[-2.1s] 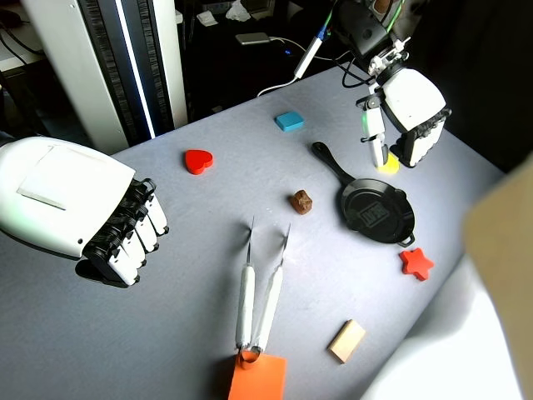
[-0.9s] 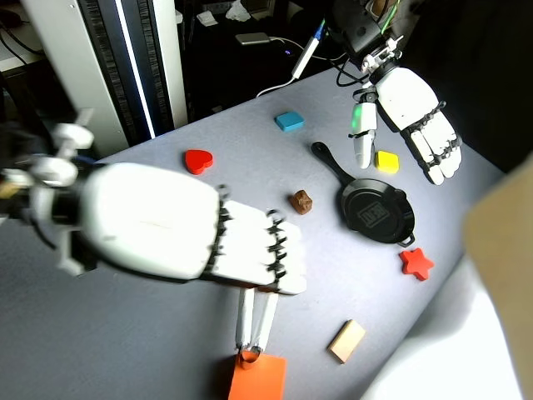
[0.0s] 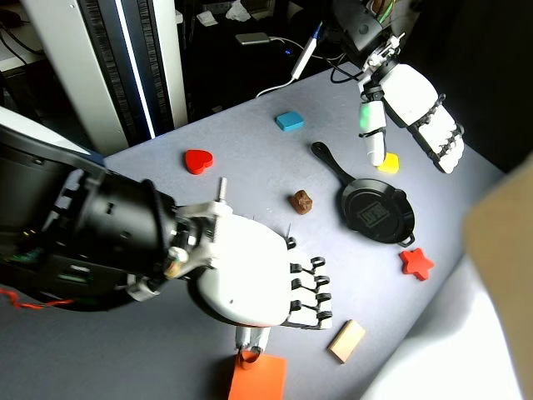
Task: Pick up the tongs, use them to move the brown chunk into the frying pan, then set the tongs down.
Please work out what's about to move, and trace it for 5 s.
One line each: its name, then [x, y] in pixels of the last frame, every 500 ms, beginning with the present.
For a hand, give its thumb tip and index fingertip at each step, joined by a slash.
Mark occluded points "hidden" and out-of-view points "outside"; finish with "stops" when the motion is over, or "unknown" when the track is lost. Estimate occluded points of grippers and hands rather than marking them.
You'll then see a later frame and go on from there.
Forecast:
left robot hand: [243, 275]/[313, 270] [245, 288]/[310, 282] [243, 288]/[302, 283] [242, 288]/[297, 283] [242, 287]/[298, 283] [244, 285]/[300, 281] [245, 285]/[291, 283] [247, 287]/[284, 285] [250, 287]/[284, 286] [252, 287]/[285, 286] [255, 282]/[285, 281]
right robot hand: [377, 163]/[446, 171] [379, 166]/[444, 168] [379, 165]/[444, 166] [379, 164]/[443, 164] [377, 164]/[440, 165] [376, 163]/[439, 165] stops

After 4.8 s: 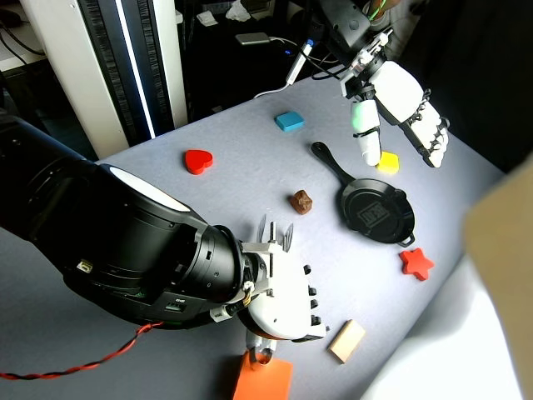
white-handled metal tongs: [268, 292] [268, 287] [266, 287] [272, 280] [277, 273] [276, 263] [290, 247] [291, 238] [282, 226] [283, 233] [285, 235]
left robot hand: [254, 284]/[286, 283] [256, 279]/[284, 278] [255, 279]/[282, 278] [259, 272]/[289, 271] [262, 265]/[295, 263] [262, 255]/[294, 254] [276, 238]/[308, 239] [277, 229]/[310, 231] [268, 217]/[301, 219] [269, 223]/[303, 226] [270, 225]/[305, 227]

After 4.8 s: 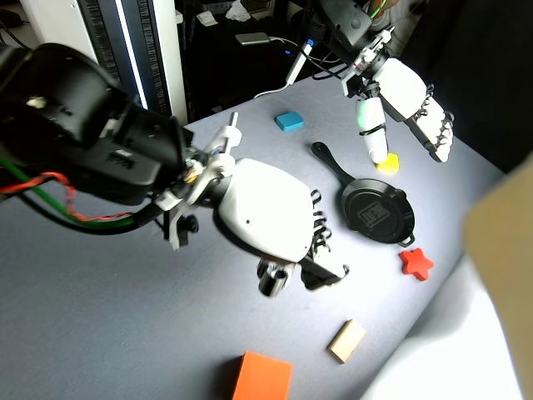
white-handled metal tongs: [284, 238] [287, 231] [291, 224] [289, 213] [287, 201] [285, 193] [281, 197] [278, 202] [279, 204] stops
left robot hand: [269, 227]/[304, 230] [272, 220]/[308, 223] [275, 213]/[311, 217] [274, 203]/[309, 207] [272, 192]/[307, 198] [271, 184]/[304, 191] [266, 190]/[300, 197] [263, 195]/[297, 202] [264, 197]/[297, 204] [264, 200]/[297, 208] [264, 201]/[294, 209]

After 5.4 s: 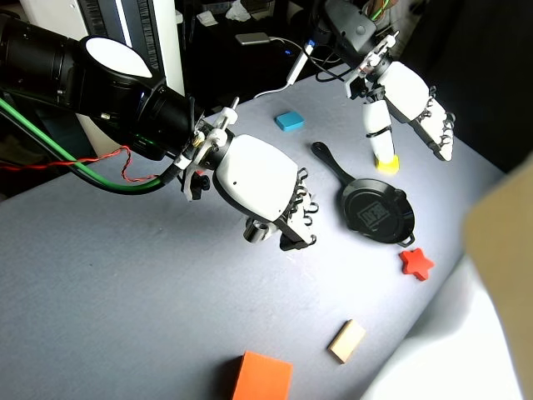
white-handled metal tongs: [277, 208] [276, 208] [277, 206] [302, 193] [338, 189] [364, 191] [369, 196] [371, 199] [375, 196] [372, 190] [339, 197]
left robot hand: [264, 202]/[292, 209] [263, 202]/[291, 210] [265, 200]/[292, 208] [288, 188]/[317, 197] [324, 184]/[353, 194] [350, 185]/[380, 194] [355, 189]/[384, 198] [356, 191]/[387, 200] [359, 189]/[395, 197] [356, 184]/[395, 191] [321, 191]/[361, 197]
right robot hand: [386, 162]/[446, 159] [386, 162]/[446, 159] [386, 162]/[446, 159] [408, 157]/[470, 151] [414, 157]/[472, 153] [418, 155]/[472, 154] [422, 152]/[476, 152] [422, 152]/[476, 152] [421, 154]/[476, 153] [419, 157]/[476, 157] [411, 163]/[472, 166]

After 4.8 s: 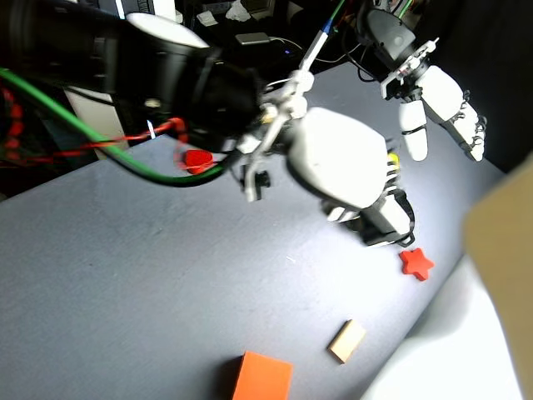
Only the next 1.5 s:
white-handled metal tongs: [358, 188] [299, 216] [288, 229] [278, 251]
left robot hand: [341, 182]/[379, 189] [282, 209]/[324, 214] [271, 221]/[319, 223] [260, 228]/[322, 229]
right robot hand: [419, 158]/[477, 159] [393, 172]/[460, 181] [373, 171]/[439, 185] [365, 171]/[431, 188]

